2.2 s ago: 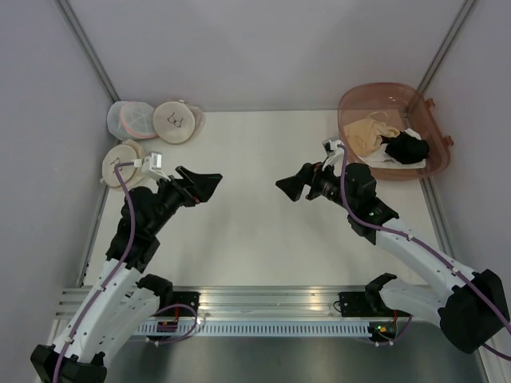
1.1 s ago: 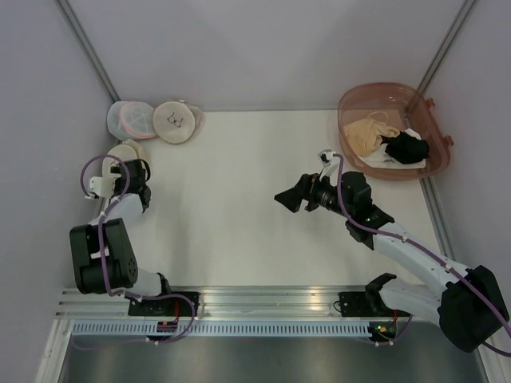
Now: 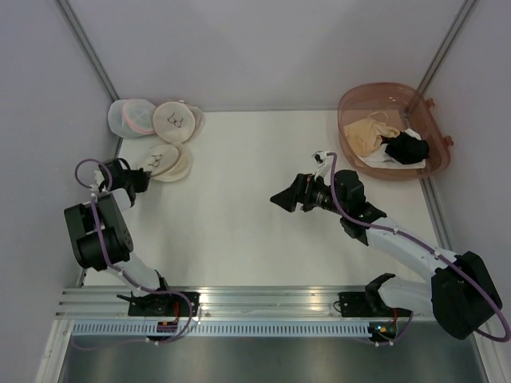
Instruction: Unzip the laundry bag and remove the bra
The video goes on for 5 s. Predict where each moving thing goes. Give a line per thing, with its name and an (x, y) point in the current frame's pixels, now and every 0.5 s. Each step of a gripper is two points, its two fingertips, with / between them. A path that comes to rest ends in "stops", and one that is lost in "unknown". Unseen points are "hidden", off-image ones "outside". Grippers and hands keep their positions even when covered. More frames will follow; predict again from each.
round cream mesh laundry bag: (166, 162) (226, 184) (264, 212) (269, 225) (268, 227) (273, 222) (290, 207) (301, 200) stops
left gripper: (151, 173)/(150, 175) (211, 177)/(209, 178) (255, 195)/(253, 196) (266, 205)/(263, 207) (265, 203)/(262, 205) (259, 199)/(254, 202) (253, 199)/(244, 204) (284, 213)/(274, 223) (301, 212)/(290, 225) (308, 215)/(298, 229) (308, 217)/(297, 230)
right gripper: (270, 199)/(279, 201) (275, 181)/(283, 183) (281, 174)/(288, 176) (271, 196)/(277, 198) (265, 215)/(269, 216) (276, 214)/(278, 215) (298, 205)/(299, 207) (308, 201)/(309, 203) stops

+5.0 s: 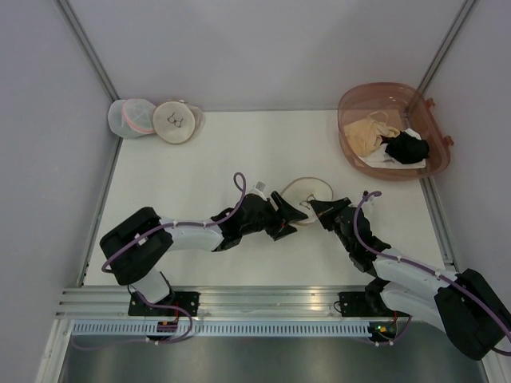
round cream mesh laundry bag: (304, 202) (301, 203) (280, 199) (264, 195) (266, 197) (265, 199) (265, 199) (266, 197) (269, 190) (277, 191) (276, 194)
left gripper: (308, 217)/(297, 230) (307, 219)/(299, 228) (285, 210)/(279, 216) (267, 202)/(263, 206) (268, 204)/(265, 206) (268, 205)/(266, 208) (267, 207)/(266, 209) (266, 205)/(264, 207) (263, 200)/(261, 201) (265, 195)/(254, 196) (260, 201)/(241, 206)
right gripper: (309, 200)/(310, 203) (305, 201)/(306, 203) (304, 205)/(308, 211) (298, 213)/(306, 220) (283, 220)/(293, 226) (278, 217)/(286, 223) (277, 214)/(282, 218) (283, 211)/(284, 213) (294, 205)/(295, 207) (303, 208)/(304, 210) (293, 215)/(294, 217)

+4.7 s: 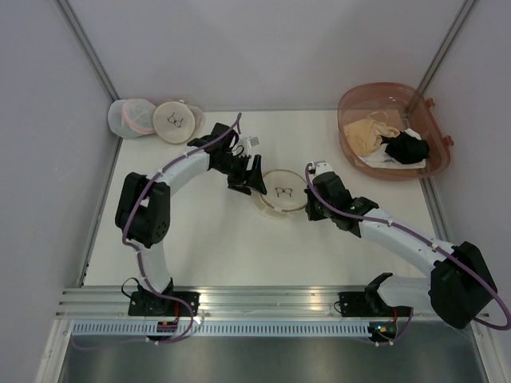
round cream mesh laundry bag: (280, 193) (274, 195) (265, 208) (264, 209) (261, 200) (266, 194) (269, 196) (268, 203) (267, 218) (265, 214) (266, 207)
left gripper: (267, 193)/(251, 194) (256, 205)/(236, 212) (263, 216)/(247, 231) (256, 208)/(252, 212) (250, 193)/(249, 195) (255, 191)/(254, 192) (253, 189)/(237, 195) (248, 216)/(229, 228) (256, 216)/(239, 231) (255, 210)/(248, 216) (256, 202)/(254, 204)
right gripper: (306, 209)/(307, 211) (286, 219)/(288, 220) (258, 231)/(259, 234) (260, 233)/(261, 234) (273, 223)/(275, 225) (286, 211)/(288, 213) (292, 211)/(293, 213) (277, 230)/(279, 231) (252, 235)/(253, 237) (255, 233)/(257, 234) (272, 228)/(274, 229)

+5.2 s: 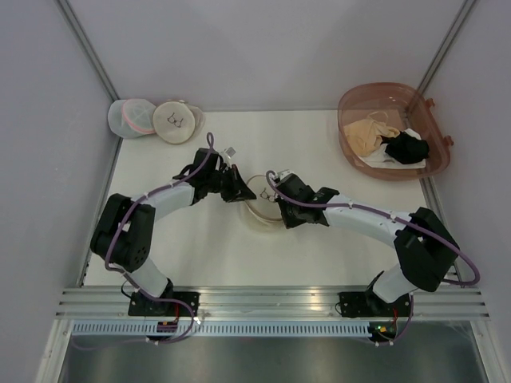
round cream mesh laundry bag: (267, 203) (276, 202) (272, 207) (270, 216) (271, 219) (269, 214) (268, 209) (272, 203) (276, 203) stops
left gripper: (257, 197)/(255, 199) (267, 196)/(251, 201) (256, 209)/(235, 217) (264, 209)/(246, 223) (264, 212)/(258, 215) (262, 209)/(260, 211) (260, 204)/(254, 211) (260, 196)/(243, 212) (244, 189)/(227, 205) (234, 189)/(217, 206) (230, 190)/(213, 207)
right gripper: (285, 224)/(287, 226) (295, 211)/(297, 212) (288, 226)/(290, 228) (253, 227)/(255, 228) (257, 229)/(258, 231) (266, 233)/(268, 234) (281, 234)/(283, 236) (295, 226)/(298, 227) (289, 217)/(297, 219) (266, 208)/(273, 213) (266, 209)/(270, 212)

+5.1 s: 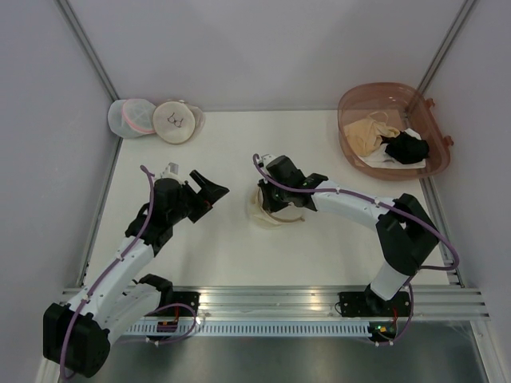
round cream mesh laundry bag: (276, 204) (273, 204) (274, 206) (276, 207) (278, 207) (281, 205) (285, 201) (288, 198) (291, 195) stops
left gripper: (229, 190)/(212, 207) (232, 191)/(214, 209) (239, 193)/(223, 210) (241, 193)/(224, 210) (241, 194)/(225, 210) (241, 194)/(225, 211) (241, 194)/(225, 211) (245, 194)/(229, 210) (256, 193)/(239, 208) (281, 185)/(262, 197) (281, 182)/(271, 189)
right gripper: (266, 209)/(269, 211) (270, 197)/(273, 200) (276, 199)/(278, 201) (278, 206)/(281, 208) (280, 207)/(283, 209) (284, 207)/(287, 209) (291, 201)/(293, 203) (301, 193)/(305, 195) (316, 183)/(322, 187) (320, 183)/(325, 187) (320, 187)/(326, 191)

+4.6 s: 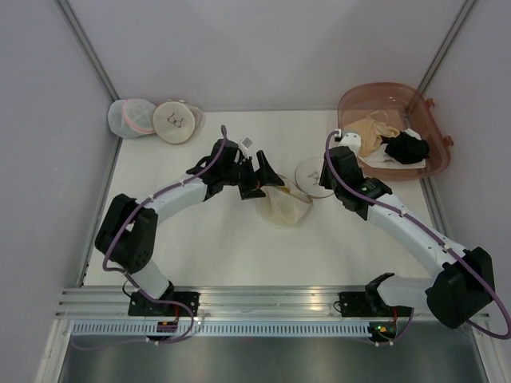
round cream mesh laundry bag: (293, 195) (293, 195) (292, 195) (291, 199) (289, 203) (287, 203) (287, 203) (283, 208) (282, 206) stops
mustard yellow bra: (283, 202) (283, 202) (283, 202) (282, 206) (278, 209) (276, 210) (276, 210) (274, 207) (271, 190) (290, 172) (319, 160)
left gripper: (285, 184)/(266, 195) (281, 182)/(272, 188) (279, 182)/(277, 184) (276, 201)/(274, 202) (265, 209)/(263, 210) (261, 210)/(259, 211) (262, 214)/(261, 215) (258, 211)/(256, 212) (255, 207)/(253, 208) (253, 207)/(251, 209) (251, 209)/(248, 210)
right gripper: (320, 183)/(326, 188) (320, 188)/(326, 192) (314, 193)/(319, 197) (296, 190)/(302, 197) (279, 200)/(285, 205) (272, 208)/(277, 212) (273, 206)/(276, 209) (274, 196)/(276, 198) (275, 169)/(276, 171) (292, 143)/(293, 146) (319, 115)/(319, 117)

